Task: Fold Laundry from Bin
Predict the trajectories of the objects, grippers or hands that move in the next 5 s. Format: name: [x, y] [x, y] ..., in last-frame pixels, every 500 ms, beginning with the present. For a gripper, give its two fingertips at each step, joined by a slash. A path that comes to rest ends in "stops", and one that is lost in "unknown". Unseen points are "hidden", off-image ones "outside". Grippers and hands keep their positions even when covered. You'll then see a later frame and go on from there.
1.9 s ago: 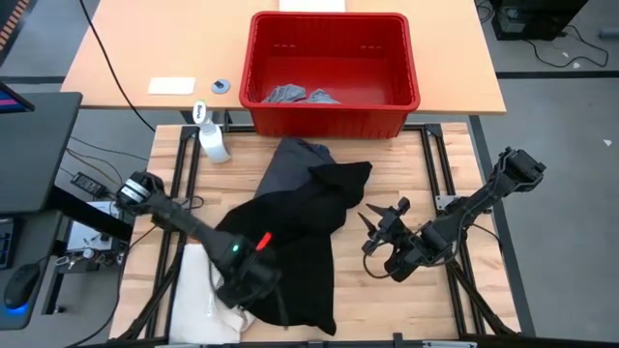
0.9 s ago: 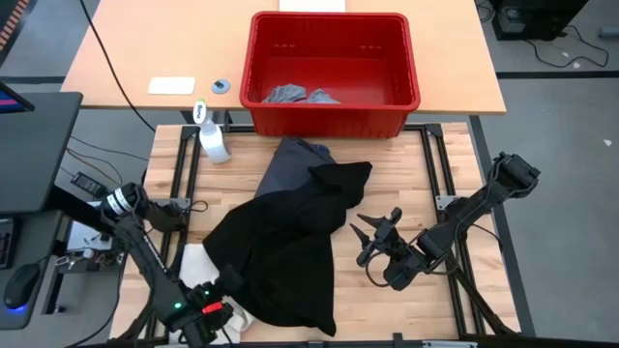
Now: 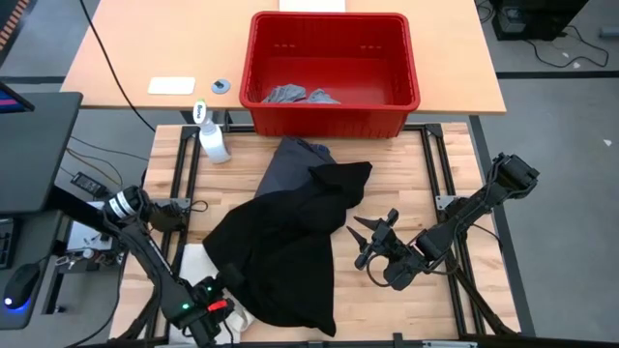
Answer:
black shirt: [287, 246] [290, 242] [298, 231] [298, 214] [298, 197] [288, 182] [270, 180] [267, 181] [270, 181] [272, 181] [281, 186]
robot's left gripper: [234, 276]/[225, 283] [243, 279]/[243, 280] [269, 226]/[269, 227] [276, 207]/[276, 208] [269, 149]/[269, 150] [230, 109]/[232, 111] [178, 90]/[180, 93] [188, 86]/[190, 89] [196, 90]/[198, 93] [201, 93]/[204, 95] [229, 94]/[231, 97]
robot's right gripper: [347, 227]/[354, 217] [343, 233]/[350, 223] [320, 258]/[324, 246] [309, 273]/[315, 255] [324, 281]/[333, 261] [327, 259]/[337, 241] [333, 248]/[342, 232] [336, 225]/[346, 212] [326, 214]/[338, 203] [323, 198]/[333, 189] [352, 189]/[353, 188]

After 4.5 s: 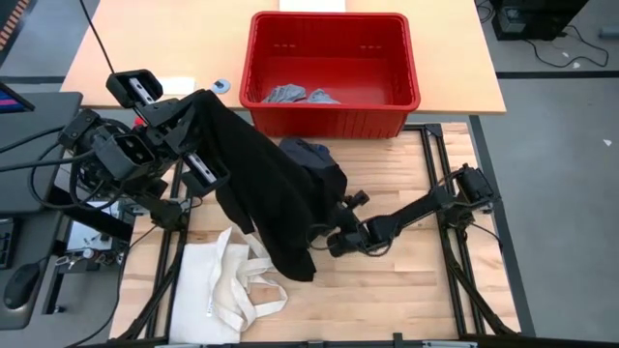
black shirt: [272, 181] [281, 186] [310, 181] [323, 184] [344, 249] [344, 270] [335, 227] [357, 228] [404, 280] [377, 257] [340, 223]
robot's left gripper: [201, 93]/[204, 95] [229, 94]/[231, 97] [256, 75]/[257, 76] [234, 85]/[235, 87] [178, 185]/[179, 187] [180, 277]/[180, 279] [216, 212]/[216, 213] [227, 240]/[227, 242] [264, 285]/[264, 286] [264, 271]/[264, 273] [229, 191]/[229, 191]
robot's right gripper: [323, 198]/[333, 189] [352, 189]/[353, 188] [392, 154]/[393, 154] [400, 165]/[400, 164] [472, 251]/[471, 249] [497, 224]/[496, 222] [433, 161]/[433, 160] [448, 186]/[447, 184] [509, 250]/[507, 248] [459, 198]/[459, 196] [430, 179]/[431, 178]

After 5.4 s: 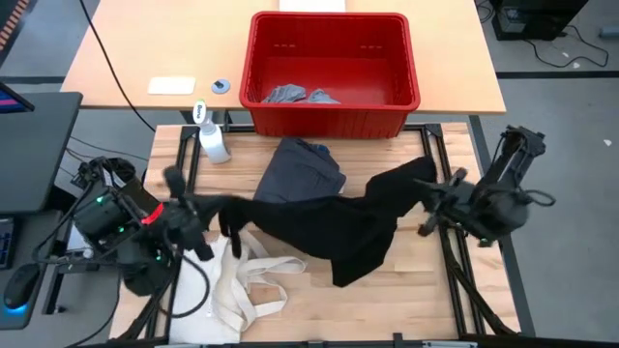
black shirt: [337, 222] [322, 240] [316, 221] [311, 210] [310, 211] [308, 212] [309, 212] [310, 212] [311, 212] [306, 212] [301, 212]
robot's left gripper: [232, 197]/[233, 198] [251, 238]/[251, 239] [238, 171]/[238, 172] [196, 127]/[196, 127] [196, 130]/[202, 143] [213, 118]/[222, 137] [228, 194]/[227, 213] [251, 231]/[245, 251] [268, 243]/[262, 262] [295, 262]/[287, 280] [303, 246]/[299, 261]
robot's right gripper: [408, 182]/[409, 181] [359, 204]/[359, 204] [373, 165]/[374, 164] [370, 154]/[371, 153] [362, 173]/[371, 160] [362, 195]/[372, 180] [367, 242]/[374, 226] [360, 268]/[364, 253] [350, 268]/[351, 263] [323, 258]/[323, 258] [308, 269]/[308, 269]

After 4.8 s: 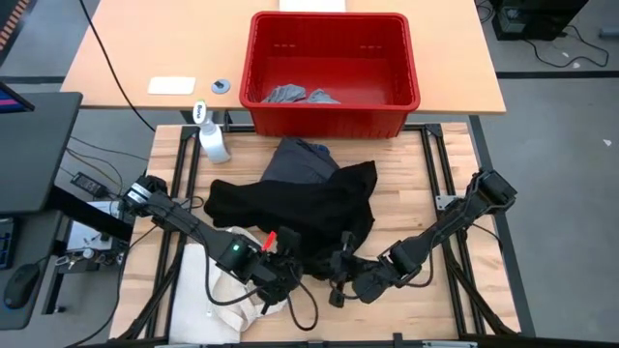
black shirt: [303, 213] [299, 211] [294, 213] [270, 225] [223, 246] [208, 253] [237, 239] [243, 228] [247, 226] [250, 224] [262, 217]
robot's left gripper: [302, 254]/[296, 272] [301, 252]/[301, 253] [285, 219]/[285, 221] [237, 185]/[237, 189] [120, 177]/[122, 182] [154, 151]/[158, 155] [218, 74]/[221, 76] [220, 55]/[222, 57] [253, 77]/[255, 79] [254, 76]/[256, 79] [246, 119]/[247, 123]
robot's right gripper: [312, 264]/[312, 264] [310, 271]/[310, 267] [338, 259]/[342, 245] [334, 245]/[339, 230] [325, 263]/[329, 247] [305, 291]/[304, 275] [284, 308]/[281, 291] [270, 308]/[265, 291] [254, 306]/[249, 290] [256, 289]/[256, 288] [294, 258]/[294, 258]

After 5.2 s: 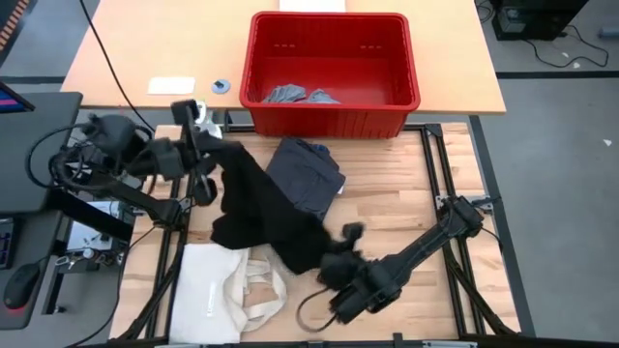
black shirt: [270, 215] [276, 215] [278, 213] [278, 213] [277, 213] [275, 225] [272, 254] [247, 261] [251, 194] [339, 280] [388, 287]
robot's left gripper: [246, 146]/[246, 149] [259, 155]/[260, 158] [254, 138]/[255, 141] [255, 138]/[256, 141] [255, 139]/[255, 142] [251, 159]/[252, 162] [197, 231]/[196, 234] [88, 176]/[88, 180] outside [129, 188]/[129, 192] [195, 245]/[194, 248]
robot's right gripper: [329, 238]/[329, 238] [358, 242]/[358, 233] [310, 287]/[309, 271] [317, 276]/[318, 264] [318, 272]/[319, 266] [335, 260]/[335, 259] [377, 276]/[377, 274] [452, 294]/[452, 293] [566, 201]/[568, 199] outside outside

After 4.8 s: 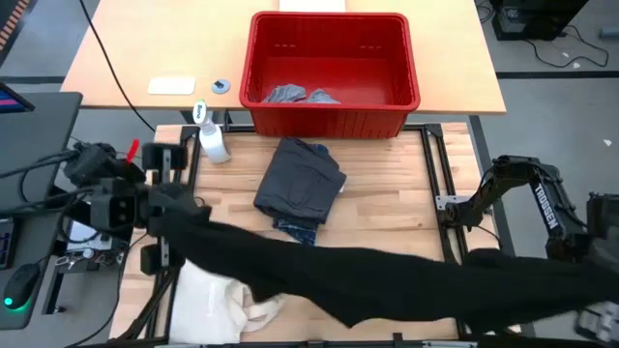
black shirt: [387, 279] [390, 299] [371, 275] [338, 221] [319, 208] [313, 214] [317, 219] [318, 218] [324, 218] [337, 211] [340, 216]
robot's left gripper: [197, 216]/[197, 220] [177, 278]/[176, 281] [250, 170]/[251, 173] [254, 130]/[256, 132] [263, 129]/[263, 131] [261, 93]/[262, 94] [307, 123]/[307, 124] [333, 136]/[332, 138] [360, 136]/[361, 140] [346, 89]/[348, 91] [363, 133]/[367, 151]
robot's right gripper: outside outside [479, 163]/[480, 161] [440, 101]/[441, 101] [334, 120]/[335, 119] [346, 120]/[347, 119] [348, 134]/[353, 126] [349, 164]/[352, 155] [350, 197]/[353, 188] [372, 196]/[377, 188] [372, 197]/[377, 189]

